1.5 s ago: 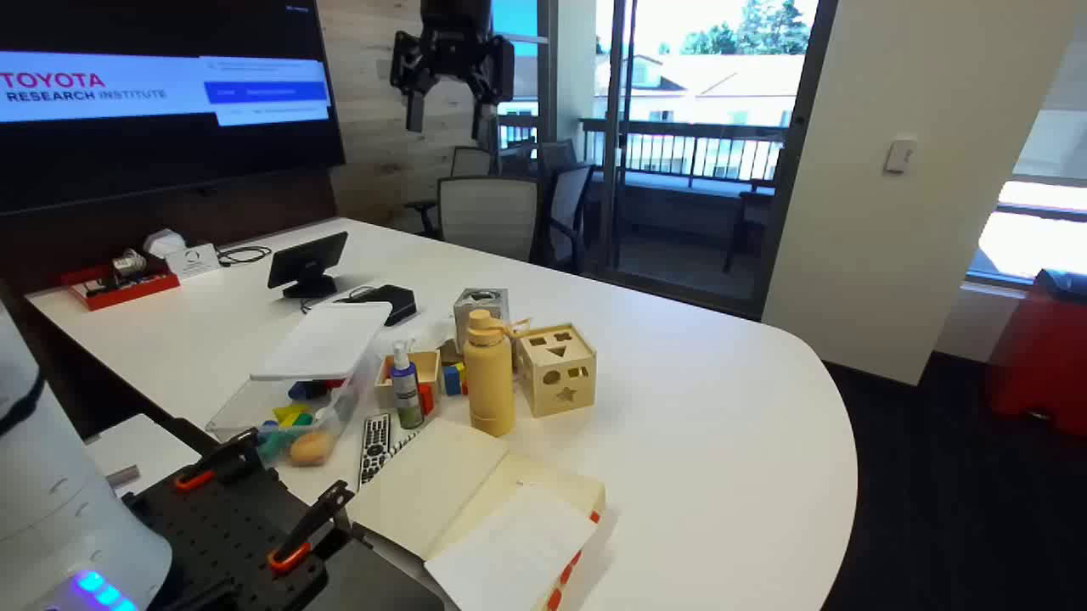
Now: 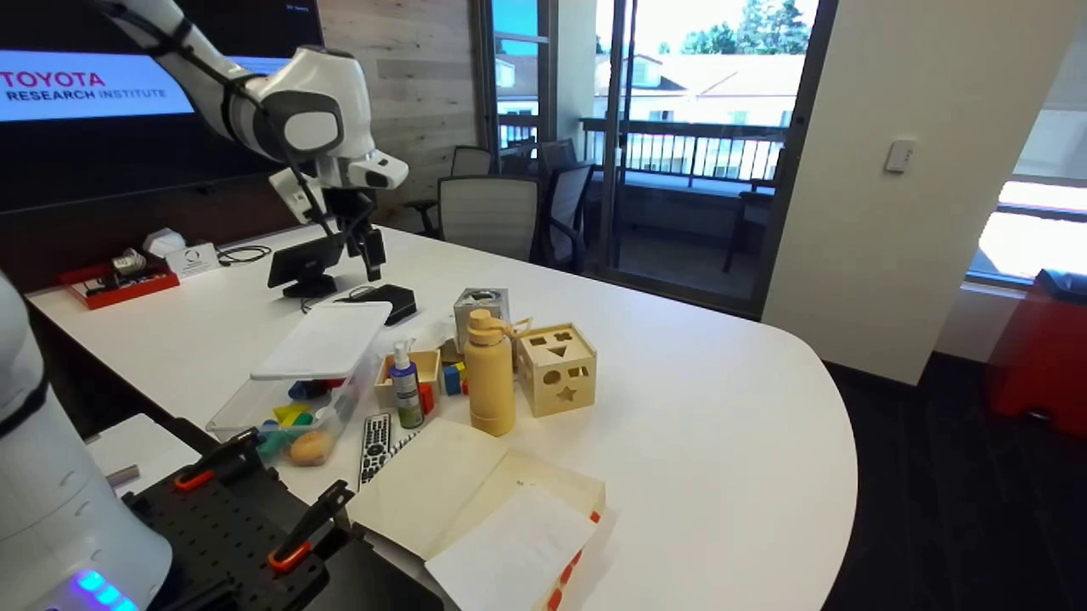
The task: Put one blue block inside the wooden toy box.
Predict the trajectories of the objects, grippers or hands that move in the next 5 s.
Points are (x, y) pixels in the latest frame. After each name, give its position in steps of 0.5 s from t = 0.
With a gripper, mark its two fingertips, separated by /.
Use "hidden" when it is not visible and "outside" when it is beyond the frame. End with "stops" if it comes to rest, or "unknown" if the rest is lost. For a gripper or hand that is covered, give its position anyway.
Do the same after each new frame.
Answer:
blue block: (452, 380) (452, 380) (452, 380) (452, 380) (452, 380) (452, 380) (452, 380) (452, 380) (452, 380) (457, 360) (466, 325)
gripper: (376, 278)/(356, 256) (413, 317)/(395, 298) (431, 325)/(416, 309) (439, 336)/(428, 317) (457, 347)/(449, 328) (465, 360)/(458, 343) (457, 368)/(451, 352) (458, 374)/(452, 358) (455, 375)/(452, 368) (456, 368)/(454, 362) (458, 326)/(455, 320)

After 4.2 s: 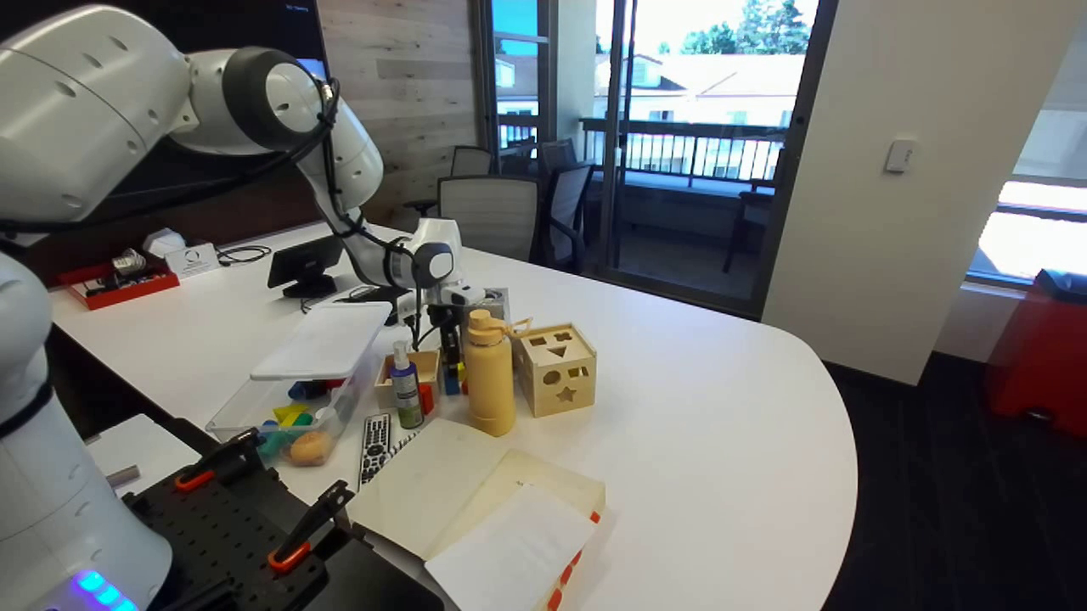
blue block: (452, 380) (460, 346) (469, 312) (493, 287) (521, 292) (533, 309) (535, 322) (536, 329) (537, 331) (536, 336) (538, 358)
gripper: (454, 374)/(452, 368) (457, 354)/(455, 348) (463, 309)/(460, 303) (497, 279)/(492, 274) (530, 286)/(524, 280) (538, 305)/(532, 299) (540, 316)/(535, 311) (541, 324)/(537, 318) (543, 326)/(539, 320) (542, 332)/(537, 326) (541, 337)/(536, 330)

